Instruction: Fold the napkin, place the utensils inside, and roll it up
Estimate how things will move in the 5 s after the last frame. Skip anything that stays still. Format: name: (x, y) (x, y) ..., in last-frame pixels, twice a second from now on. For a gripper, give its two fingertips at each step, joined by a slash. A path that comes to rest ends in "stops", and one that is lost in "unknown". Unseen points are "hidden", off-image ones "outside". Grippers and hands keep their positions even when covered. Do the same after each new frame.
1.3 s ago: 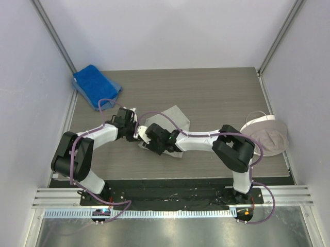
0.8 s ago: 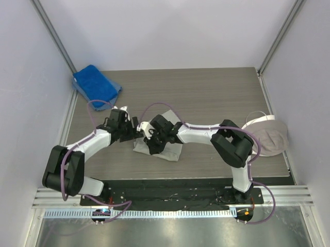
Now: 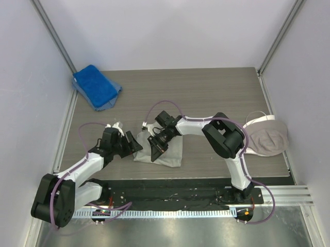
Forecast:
robot's right gripper: (153, 161)/(153, 161) (153, 161)/(153, 160) (159, 158)/(164, 152) (168, 166)/(173, 159) (175, 165)/(181, 159) (172, 167)/(179, 158) (161, 165)/(166, 155) (158, 161)/(161, 154) (157, 162)/(157, 161) (156, 166)/(157, 166) (156, 165)/(157, 165)

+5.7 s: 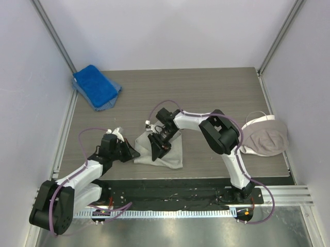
robot's left gripper: (139, 154)/(139, 154) (139, 154)/(139, 154) (139, 154)/(139, 154) (139, 153)/(139, 153) (134, 149)/(140, 147) (133, 155)/(141, 151) (137, 156)/(138, 156) stops
robot's right gripper: (153, 160)/(157, 159) (154, 160)/(160, 151) (157, 162)/(163, 151) (158, 161)/(160, 157) (159, 162)/(159, 161) (158, 163)/(159, 163) (157, 162)/(158, 161) (156, 153)/(164, 145) (170, 170)/(177, 157) (172, 171)/(177, 161) (171, 172)/(172, 169)

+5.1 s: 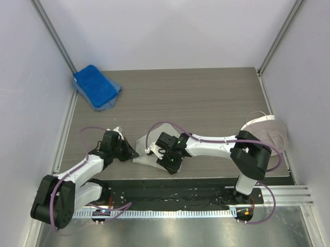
robot's left gripper: (137, 154)/(137, 154) (138, 153)/(138, 153) (138, 153)/(139, 153) (138, 153)/(139, 153) (138, 153)/(139, 153) (129, 150)/(136, 146) (134, 154)/(138, 151) (137, 154)/(137, 154) (137, 154)/(137, 154) (137, 154)/(137, 154) (134, 154)/(138, 152)
robot's right gripper: (171, 173)/(172, 170) (170, 173)/(171, 171) (166, 163)/(172, 154) (156, 169)/(160, 163) (159, 169)/(163, 164) (159, 168)/(163, 165) (159, 168)/(163, 165) (157, 167)/(161, 162) (148, 165)/(153, 153) (150, 164)/(153, 153) (151, 160)/(152, 157)

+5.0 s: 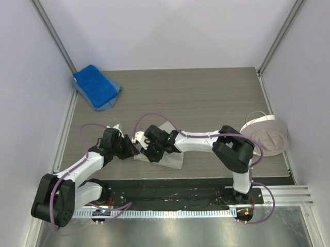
robot's right gripper: (151, 160)/(152, 157) (150, 166)/(151, 165) (150, 165)/(151, 164) (148, 163)/(152, 162) (150, 161)/(157, 148) (152, 164)/(157, 150) (152, 167)/(156, 155) (152, 164)/(154, 160) (152, 162)/(153, 161) (153, 165)/(154, 163) (153, 160)/(158, 154)

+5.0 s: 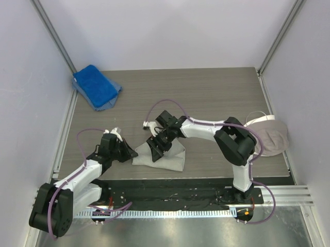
robot's left gripper: (137, 154)/(137, 154) (137, 154)/(137, 154) (137, 154)/(137, 154) (129, 151)/(138, 147) (134, 151)/(139, 149) (139, 154)/(140, 153) (140, 156)/(140, 156) (140, 154)/(140, 154) (141, 152)/(141, 152) (138, 145)/(143, 143) (133, 145)/(140, 143)
robot's right gripper: (153, 161)/(158, 155) (150, 170)/(155, 155) (153, 165)/(156, 155) (153, 163)/(154, 160) (154, 166)/(155, 165) (154, 165)/(155, 165) (154, 161)/(159, 158) (152, 167)/(157, 153) (155, 167)/(159, 156) (157, 164)/(160, 157) (154, 161)/(155, 159)

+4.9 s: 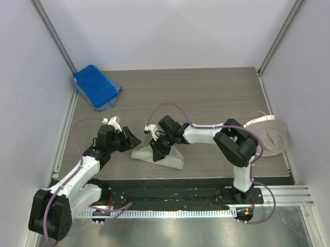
grey cloth napkin: (159, 156) (159, 156) (159, 156) (158, 156) (158, 157) (156, 158) (155, 159) (155, 159) (155, 158) stops
robot's left gripper: (133, 144)/(140, 141) (134, 151)/(139, 149) (138, 154)/(138, 154) (139, 153)/(139, 153) (139, 153)/(139, 153) (131, 148)/(139, 144) (132, 152)/(139, 149) (136, 154)/(136, 153) (137, 153)/(137, 153) (137, 153)/(137, 153) (128, 149)/(136, 145)
robot's right gripper: (154, 161)/(156, 159) (153, 162)/(155, 159) (155, 159)/(162, 150) (154, 166)/(159, 152) (157, 165)/(160, 157) (155, 164)/(157, 160) (153, 164)/(155, 162) (154, 163)/(159, 156) (149, 167)/(153, 153) (153, 166)/(155, 156) (151, 161)/(153, 158)

